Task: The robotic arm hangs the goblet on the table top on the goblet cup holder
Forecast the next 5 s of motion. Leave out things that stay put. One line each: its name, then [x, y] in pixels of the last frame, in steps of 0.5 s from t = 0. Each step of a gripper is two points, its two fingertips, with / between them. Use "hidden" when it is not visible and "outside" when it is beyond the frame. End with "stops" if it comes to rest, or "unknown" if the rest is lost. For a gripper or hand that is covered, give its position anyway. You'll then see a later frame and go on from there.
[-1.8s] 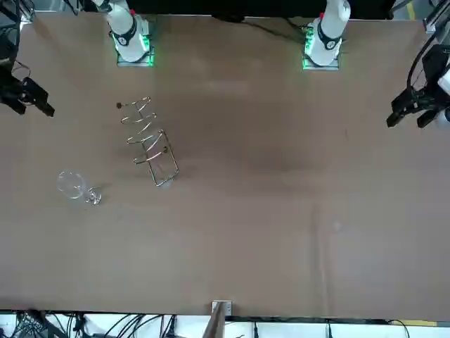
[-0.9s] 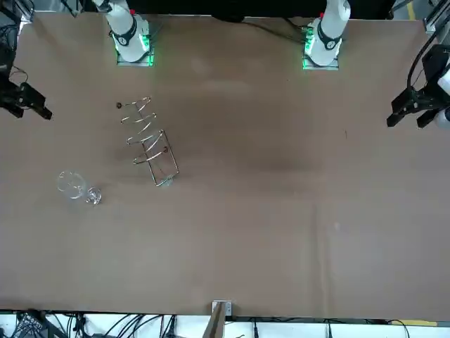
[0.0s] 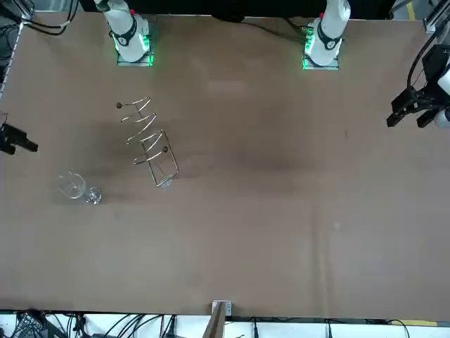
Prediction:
left gripper: [37, 149]/[13, 152] [36, 161]/[15, 161] [34, 171]/[16, 169] [33, 170]/[19, 178] [40, 173]/[28, 192] [53, 177]/[43, 199] [74, 174]/[66, 197] [84, 175]/[76, 199] [88, 180]/[79, 202] [91, 183]/[83, 202] [92, 184]/[85, 202]

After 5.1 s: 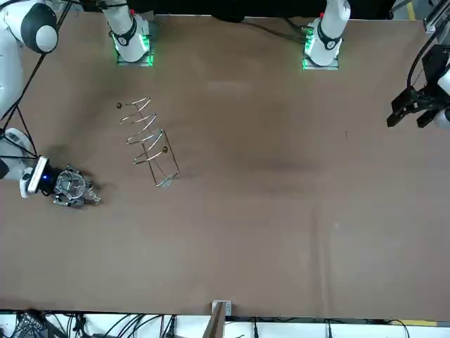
clear glass goblet: [78, 188] [78, 188] [78, 188] [78, 188] [78, 188] [78, 188] [77, 190] [75, 194] [65, 202] [56, 204] [55, 203]
left gripper: [92, 184]/[86, 201] [91, 186]/[86, 201] [92, 186]/[86, 201] [92, 187]/[86, 201] [92, 187]/[87, 200] [91, 190]/[88, 197] [90, 192]/[88, 196] [86, 194]/[84, 199] [79, 196]/[77, 201] [71, 191]/[69, 196] [68, 185]/[67, 188]

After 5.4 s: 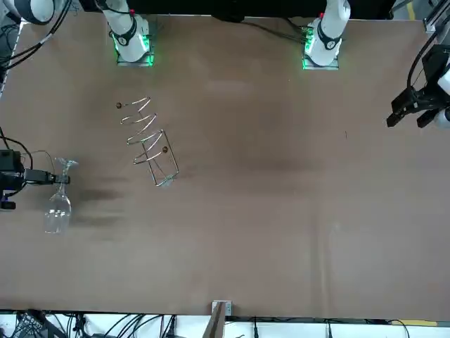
clear glass goblet: [60, 199] [72, 192] [87, 185] [104, 175] [116, 170] [122, 167] [126, 165] [130, 162] [133, 161] [139, 159] [147, 156]
left gripper: [69, 180]/[70, 181] [78, 175]/[78, 173] [93, 172]/[92, 168] [112, 167]/[109, 163] [124, 165]/[122, 161] [131, 161]/[129, 158] [135, 158]/[133, 155] [139, 156]/[137, 153] [142, 155]/[140, 152] [141, 158]/[136, 150] [135, 163]/[126, 147]

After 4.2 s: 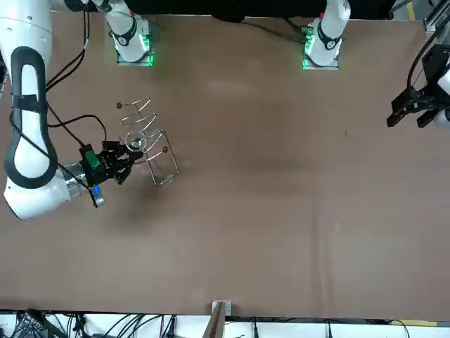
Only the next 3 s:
clear glass goblet: [134, 160] [143, 157] [152, 155] stops
left gripper: [143, 155]/[141, 151] [138, 161]/[131, 149] [132, 166]/[121, 146] [98, 168]/[88, 164] [77, 157]/[63, 160] [69, 132]/[47, 134] [60, 108]/[30, 108]

